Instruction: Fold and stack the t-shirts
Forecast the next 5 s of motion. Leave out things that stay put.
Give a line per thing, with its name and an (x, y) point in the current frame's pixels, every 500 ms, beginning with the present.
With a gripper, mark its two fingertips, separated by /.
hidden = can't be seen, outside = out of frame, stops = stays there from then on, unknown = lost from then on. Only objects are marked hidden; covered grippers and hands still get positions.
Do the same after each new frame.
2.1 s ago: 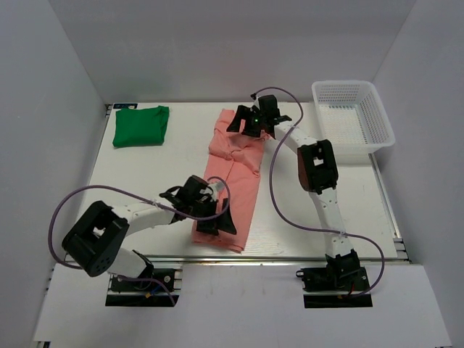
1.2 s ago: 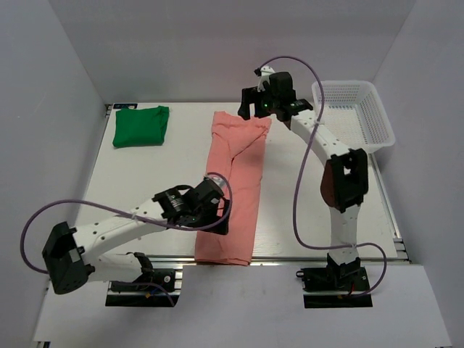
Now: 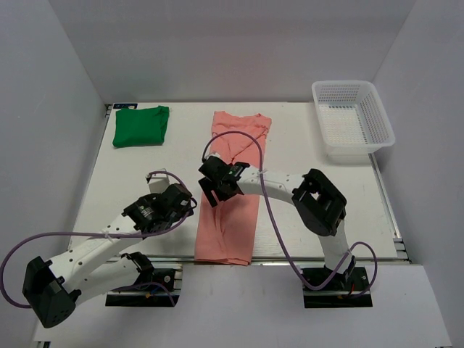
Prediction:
pink t-shirt: (232, 189) (237, 189) (239, 189) (239, 189) (239, 189) (239, 189) (238, 186) (236, 177) (234, 166) stops
robot's left gripper: (161, 215)/(185, 207) (163, 215)/(186, 207) (165, 215)/(188, 207) (166, 219)/(190, 211) (166, 219)/(190, 212) (166, 221)/(190, 213) (175, 222)/(198, 216) (178, 221)/(202, 217) (189, 217)/(212, 215) (199, 226)/(219, 227) (213, 230)/(216, 230)
robot's right gripper: (216, 201)/(235, 190) (232, 208)/(252, 199) (234, 206)/(254, 196) (224, 220)/(243, 208) (239, 225)/(259, 215) (239, 222)/(259, 212) (224, 209)/(244, 201) (219, 182)/(238, 179) (227, 182)/(246, 179) (252, 199)/(273, 197) (255, 219)/(272, 219)

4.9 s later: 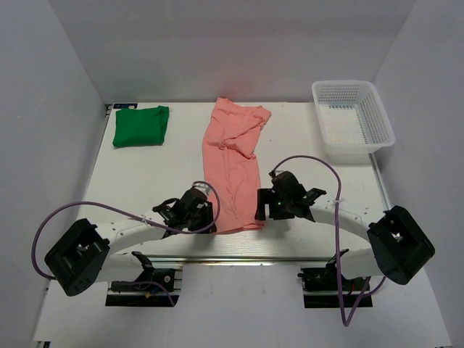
pink t-shirt: (234, 166) (234, 166) (237, 178) (238, 178) (238, 165) (237, 159) (238, 156) stops
robot's left gripper: (210, 229)/(217, 229) (215, 231)/(215, 231) (212, 249)/(212, 249) (216, 237)/(216, 237) (215, 196)/(215, 196) (211, 168)/(211, 168) (212, 156)/(212, 156) (211, 153)/(211, 153) (192, 146)/(213, 143) (181, 189)/(204, 185) (181, 206)/(203, 202)
robot's right gripper: (255, 217)/(274, 216) (260, 223)/(260, 223) (262, 244)/(262, 244) (264, 243)/(264, 243) (260, 198)/(260, 198) (261, 170)/(261, 170) (262, 157)/(262, 157) (259, 154)/(259, 154) (251, 148)/(269, 151) (230, 166)/(244, 163) (213, 152)/(225, 149)

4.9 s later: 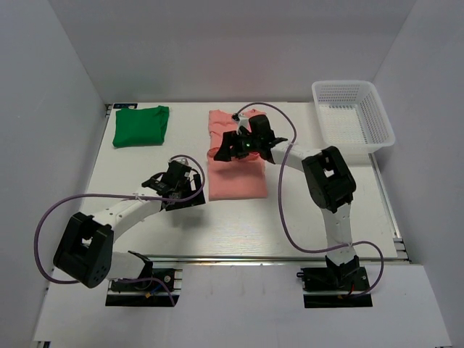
pink t-shirt: (238, 155) (238, 155) (239, 154) (239, 154) (239, 156) (240, 171) (241, 185) (244, 184) (245, 178) (242, 169) (241, 165)
robot's left gripper: (181, 206)/(203, 202) (181, 207)/(203, 203) (189, 198)/(210, 196) (198, 196)/(218, 195) (215, 196)/(217, 196) (218, 213)/(218, 213) (222, 221)/(222, 221) (220, 192)/(220, 192) (214, 169)/(214, 169) (212, 152)/(212, 152) (199, 146)/(217, 140)
robot's right gripper: (214, 158)/(227, 154) (218, 148)/(230, 146) (233, 131)/(249, 128) (260, 189)/(278, 188) (260, 192)/(265, 192) (265, 209)/(265, 209) (275, 218)/(275, 218) (279, 187)/(279, 187) (274, 160)/(274, 160) (269, 142)/(269, 142) (254, 131)/(268, 134)

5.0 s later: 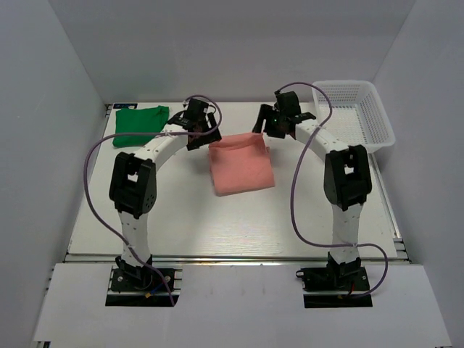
pink t-shirt: (241, 165) (241, 165) (241, 165) (241, 165) (241, 165) (241, 165) (247, 164) (230, 156) (202, 135) (169, 105) (151, 108)
robot's left gripper: (199, 146)/(217, 140) (206, 146)/(225, 141) (213, 159)/(231, 155) (206, 160)/(226, 157) (198, 175)/(218, 173) (208, 173)/(226, 170) (223, 169)/(225, 169) (211, 156)/(211, 156) (186, 122)/(186, 122) (155, 96)/(155, 96) (140, 98)/(140, 98)
robot's right gripper: (254, 131)/(268, 134) (252, 131)/(269, 135) (249, 149)/(262, 157) (254, 139)/(268, 145) (280, 168)/(298, 171) (290, 174)/(310, 177) (296, 174)/(317, 177) (305, 174)/(327, 179) (312, 175)/(334, 181) stops

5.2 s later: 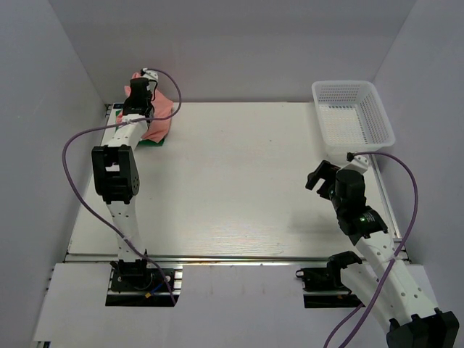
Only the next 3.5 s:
pink t-shirt: (146, 112) (139, 116) (134, 118) stops
robot's left gripper: (132, 104)/(132, 104) (112, 107)/(125, 109) (106, 103)/(127, 105) (147, 121)/(147, 121) (158, 134)/(158, 134) (163, 135)/(163, 135) (177, 126)/(197, 125) (192, 165)/(215, 167)
robot's right gripper: (310, 175)/(332, 183) (308, 173)/(330, 180) (306, 176)/(329, 182) (303, 175)/(326, 181) (300, 178)/(322, 184) (299, 176)/(321, 181) (297, 172)/(318, 176) (296, 182)/(317, 185)

